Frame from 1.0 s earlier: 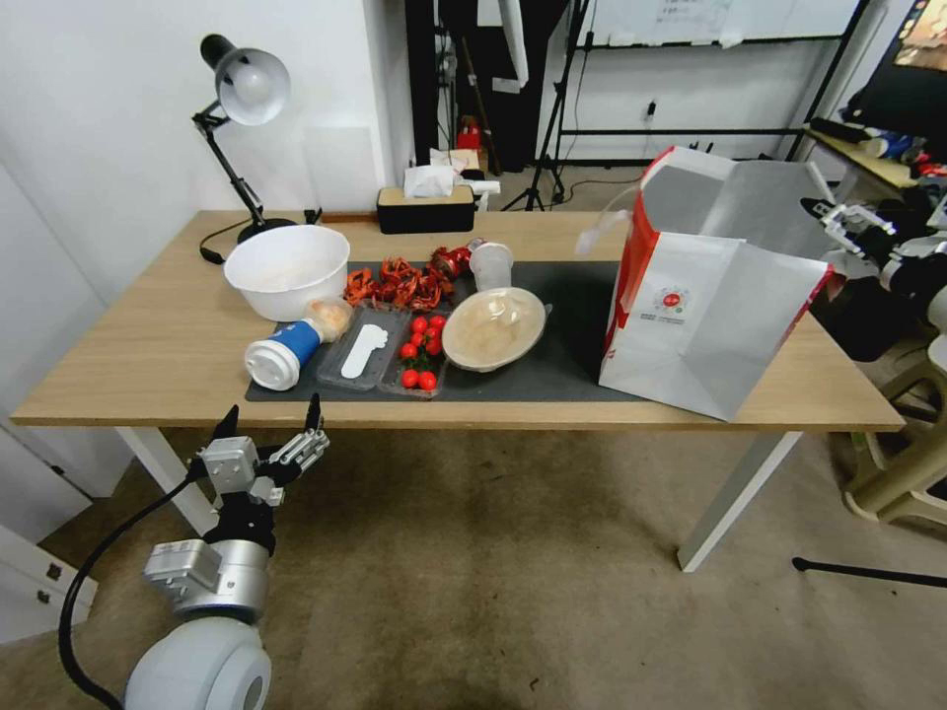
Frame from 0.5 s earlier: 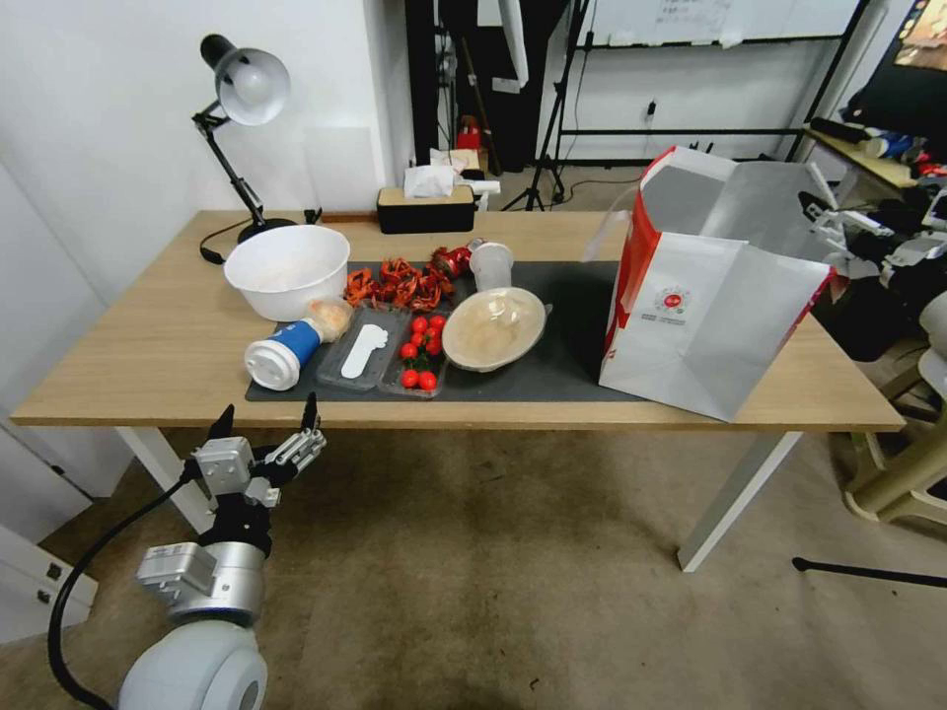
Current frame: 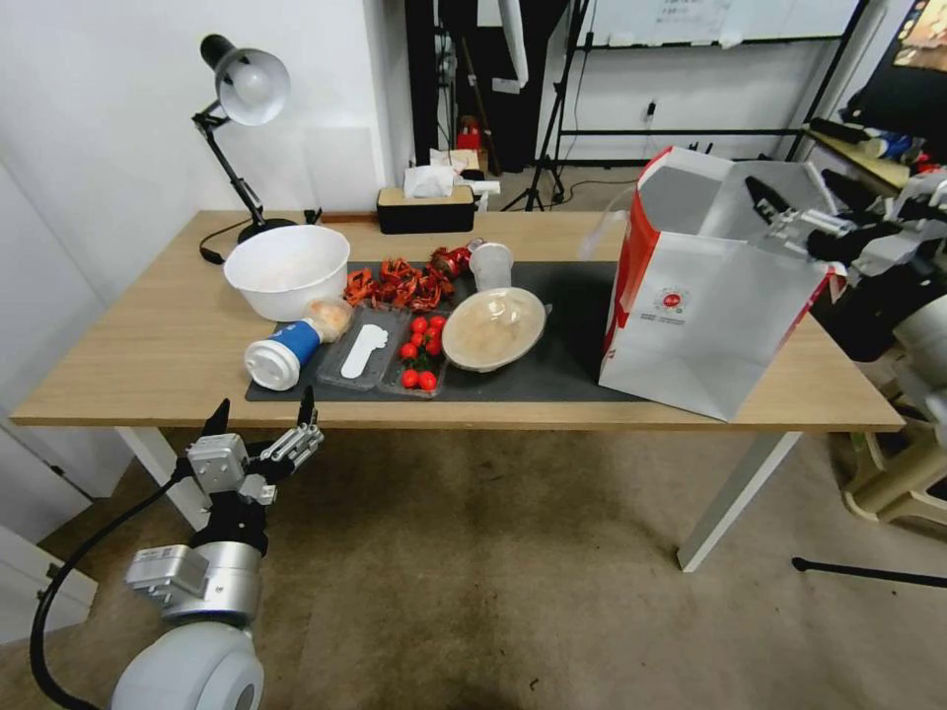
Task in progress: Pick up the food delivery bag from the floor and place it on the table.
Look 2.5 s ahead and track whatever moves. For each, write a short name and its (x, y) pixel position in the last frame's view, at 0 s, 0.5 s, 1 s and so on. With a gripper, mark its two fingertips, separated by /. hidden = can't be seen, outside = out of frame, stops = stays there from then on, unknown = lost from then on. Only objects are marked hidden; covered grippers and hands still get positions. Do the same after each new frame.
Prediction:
robot's left gripper: (231, 400)/(311, 387) (234, 393)/(315, 385) (245, 399)/(325, 393) (248, 414)/(327, 408) (257, 440)/(331, 435) (259, 441)/(332, 436)
robot's right gripper: (829, 171)/(755, 178) (764, 225)/(690, 241) (756, 321)/(679, 334) (758, 403)/(681, 408) (737, 439)/(666, 439) (728, 437)/(659, 438)

